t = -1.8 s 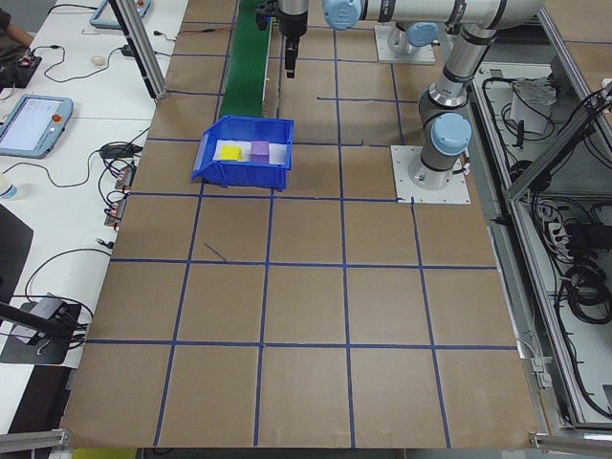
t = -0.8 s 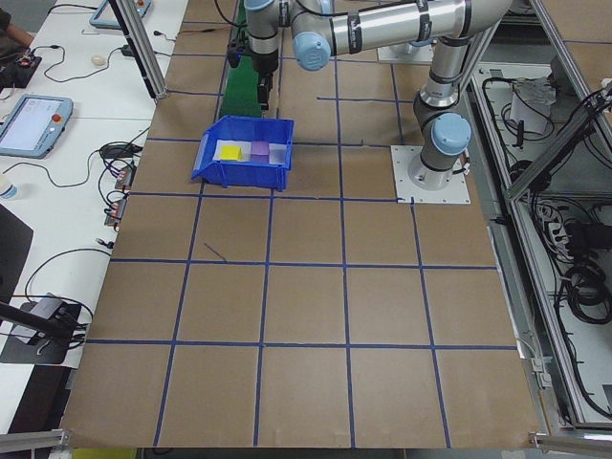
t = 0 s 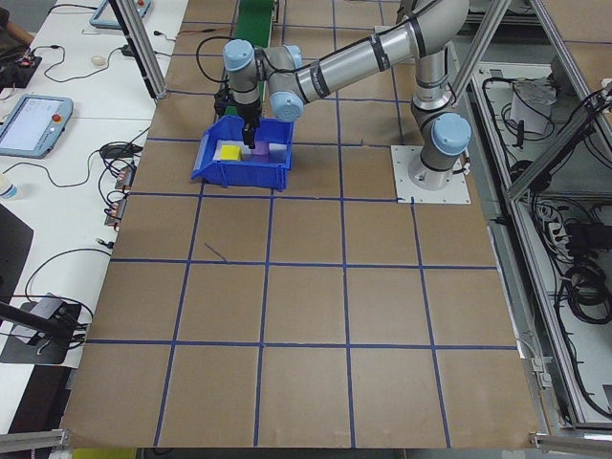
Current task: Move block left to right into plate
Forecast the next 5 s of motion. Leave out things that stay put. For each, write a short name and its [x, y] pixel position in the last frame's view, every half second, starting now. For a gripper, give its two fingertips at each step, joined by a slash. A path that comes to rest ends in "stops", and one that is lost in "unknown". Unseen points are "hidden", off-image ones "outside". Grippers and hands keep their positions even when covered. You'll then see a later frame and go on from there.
purple block: [260, 152] [260, 152] [260, 151] [256, 132] [253, 113] [249, 99] [246, 94] [247, 94] [248, 89] [249, 84] [249, 78]
right gripper: [250, 149]/[251, 141] [251, 156]/[253, 147] [252, 161]/[255, 152] [251, 140]/[253, 131] [249, 120]/[251, 110] [246, 103]/[248, 94] [243, 99]/[245, 90] [243, 99]/[245, 89] [238, 111]/[239, 101] [231, 125]/[232, 117] [230, 138]/[231, 129]

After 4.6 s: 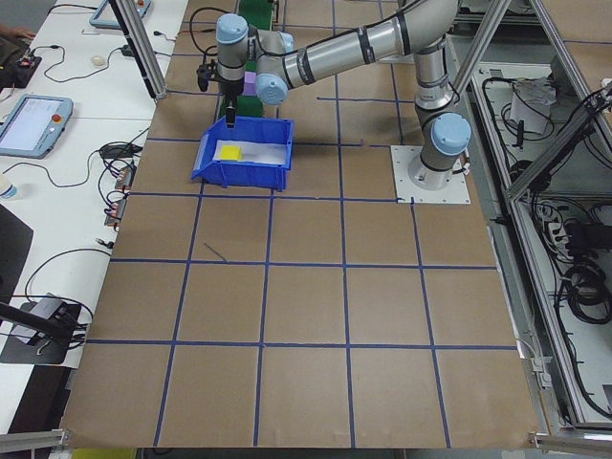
purple block: [249, 83] [249, 77] [250, 71] [251, 66] [251, 60] [251, 56] hidden hidden hidden hidden [255, 32]
yellow block: [230, 155] [230, 155] [230, 155] [230, 153] [229, 146] [230, 134] [237, 109] [243, 88] stops
right gripper: [230, 127]/[231, 119] [229, 140]/[231, 130] [228, 152]/[230, 142] [228, 160]/[229, 149] [228, 152]/[229, 142] [231, 139]/[232, 129] [238, 115]/[240, 105] [245, 93]/[247, 84] [244, 100]/[246, 91] [252, 93]/[254, 85] [264, 81]/[265, 73]

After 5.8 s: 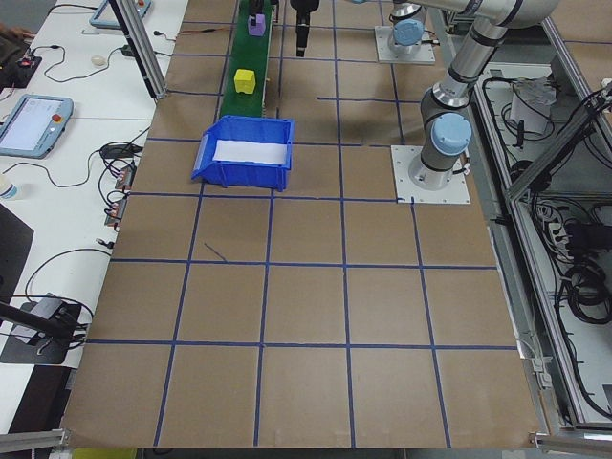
yellow block: [245, 81] [246, 75] [247, 69] [247, 64] [248, 59] [249, 54] [249, 50] [250, 44] [251, 39] [252, 35] [252, 31]
right gripper: [300, 56]/[301, 51] [297, 67]/[298, 62] [295, 78]/[295, 72] [295, 81]/[295, 75] [295, 83]/[295, 77] stops

